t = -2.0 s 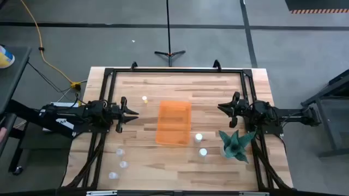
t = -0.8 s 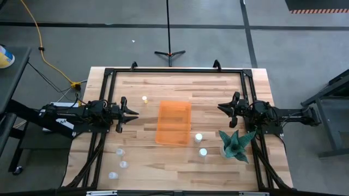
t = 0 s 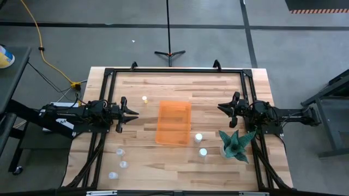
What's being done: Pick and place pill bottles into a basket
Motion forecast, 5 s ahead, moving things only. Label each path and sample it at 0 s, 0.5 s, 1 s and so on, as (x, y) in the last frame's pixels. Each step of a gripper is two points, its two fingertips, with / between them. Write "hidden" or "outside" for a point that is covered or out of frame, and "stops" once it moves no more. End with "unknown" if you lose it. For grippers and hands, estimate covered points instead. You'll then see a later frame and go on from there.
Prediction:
robot's left gripper: (139, 113)/(138, 118) (139, 113)/(138, 118) (139, 113)/(138, 118) (139, 113)/(138, 118) (139, 113)/(138, 118) (139, 113)/(138, 117) (138, 108)/(138, 112) stops
robot's right gripper: (218, 107)/(218, 105) (218, 107)/(218, 105) (218, 107)/(218, 105) (218, 107)/(218, 105) (218, 107)/(218, 105) (220, 101)/(221, 100) (212, 102)/(213, 96) (204, 113)/(205, 106) (197, 133)/(198, 124) (193, 138)/(195, 129) (194, 141)/(195, 132)

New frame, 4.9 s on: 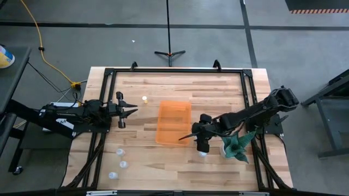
white pill bottle: (198, 138) hidden hidden hidden hidden hidden hidden hidden hidden (182, 139) (182, 139)
robot's right gripper: (194, 141)/(195, 132) (196, 141)/(197, 131) (196, 142)/(197, 133) (196, 141)/(197, 136) (197, 141)/(198, 136) (183, 131)/(184, 125) (179, 137)/(179, 131) (179, 139)/(180, 133) (179, 140)/(180, 132) (187, 139)/(189, 130) (198, 154)/(201, 145)

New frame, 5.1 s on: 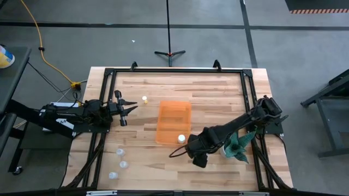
white pill bottle: hidden hidden hidden hidden hidden hidden (179, 124) (179, 126) (179, 129) (179, 132) (179, 132)
robot's right gripper: (199, 156)/(202, 147) (199, 154)/(202, 145) (200, 158)/(203, 149) (201, 155)/(203, 147) (201, 154)/(202, 148) (188, 137)/(188, 131) (182, 125)/(182, 120) (182, 130)/(181, 125) (181, 131)/(180, 125) (181, 125)/(181, 119) (201, 111)/(201, 109)

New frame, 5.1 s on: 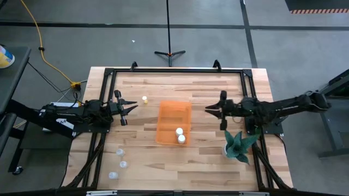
robot's left gripper: (137, 102)/(138, 106) (137, 102)/(138, 106) (137, 102)/(138, 106) (137, 103)/(138, 107) (137, 103)/(138, 107) (137, 103)/(138, 107) (137, 105)/(138, 110) (136, 98)/(138, 107) (144, 99)/(147, 109) (148, 91)/(151, 101) (142, 88)/(146, 96)
robot's right gripper: (205, 110)/(205, 108) (215, 99)/(215, 98) (211, 98)/(211, 98) (215, 104)/(215, 104) (218, 107)/(218, 107) (219, 106)/(219, 106) (218, 110)/(218, 109) stops

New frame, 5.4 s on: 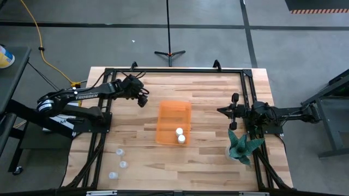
small yellow pill bottle: hidden hidden hidden hidden hidden hidden hidden hidden (160, 102) (164, 107) (166, 109)
robot's left gripper: (142, 91)/(147, 97) (140, 93)/(146, 98) (140, 94)/(146, 99) (142, 97)/(149, 102) (143, 95)/(150, 100) (144, 96)/(149, 100) (145, 97)/(148, 99) (152, 94)/(155, 97) (162, 100)/(164, 104) (165, 105)/(168, 109) (167, 106)/(169, 112)

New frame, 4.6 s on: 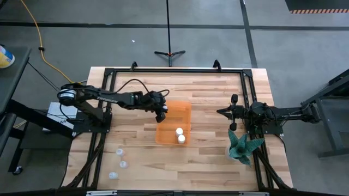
robot's left gripper: (166, 105)/(168, 110) (166, 106)/(169, 111) (161, 107)/(162, 114) (130, 134)/(134, 139) (115, 144)/(122, 148) (116, 146)/(122, 151) (114, 144)/(124, 155) (115, 145)/(123, 156) (114, 147)/(121, 157) (114, 147)/(120, 157) (117, 149)/(123, 159)

